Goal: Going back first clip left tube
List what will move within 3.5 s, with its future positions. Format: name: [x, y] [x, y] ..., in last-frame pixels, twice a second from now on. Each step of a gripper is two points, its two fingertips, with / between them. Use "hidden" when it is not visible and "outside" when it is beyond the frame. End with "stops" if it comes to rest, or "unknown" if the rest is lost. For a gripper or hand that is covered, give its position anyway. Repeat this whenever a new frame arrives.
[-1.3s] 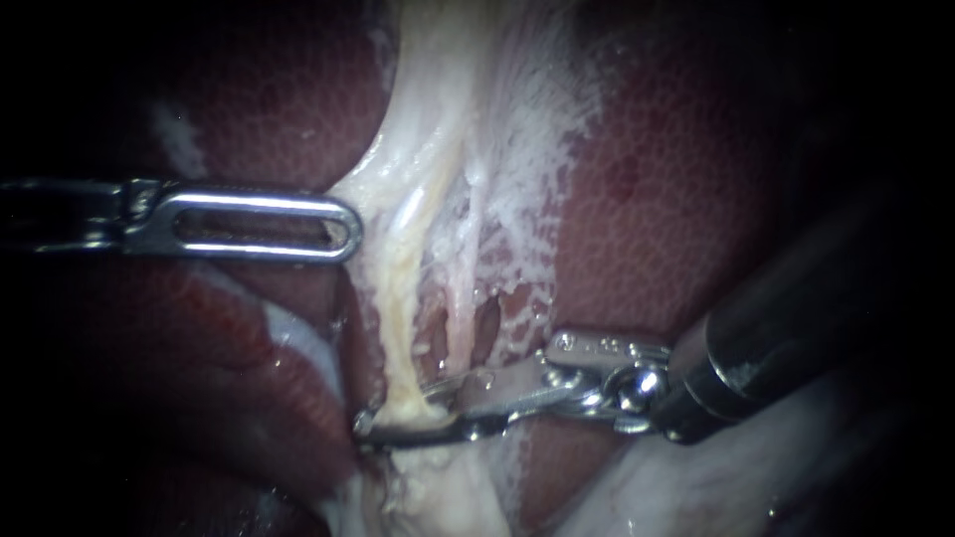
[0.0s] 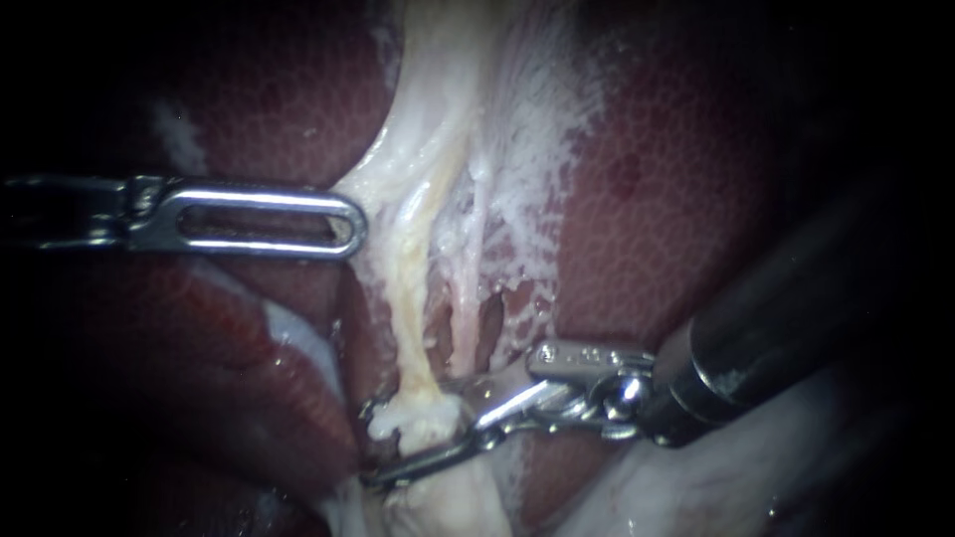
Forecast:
pale gallbladder neck with duct: [427, 173] [427, 173] [427, 174] [428, 174] [429, 175] [432, 177] [447, 183] [453, 185]
white surgical clip: [412, 413] [421, 410] [421, 410] [422, 410] [423, 410] [427, 410] [438, 411] [443, 412]
left gripper: [366, 228]/[360, 234] [366, 228]/[360, 234] [366, 229]/[360, 235] [367, 229]/[361, 235] [368, 231]/[362, 237] [375, 235]/[369, 241] [418, 263]/[411, 268] [432, 268]/[424, 273]
right gripper: [367, 409]/[367, 479] [392, 377]/[404, 462] [450, 333]/[462, 426] [508, 288]/[520, 390] [560, 253]/[573, 361] [594, 236]/[607, 348] stops

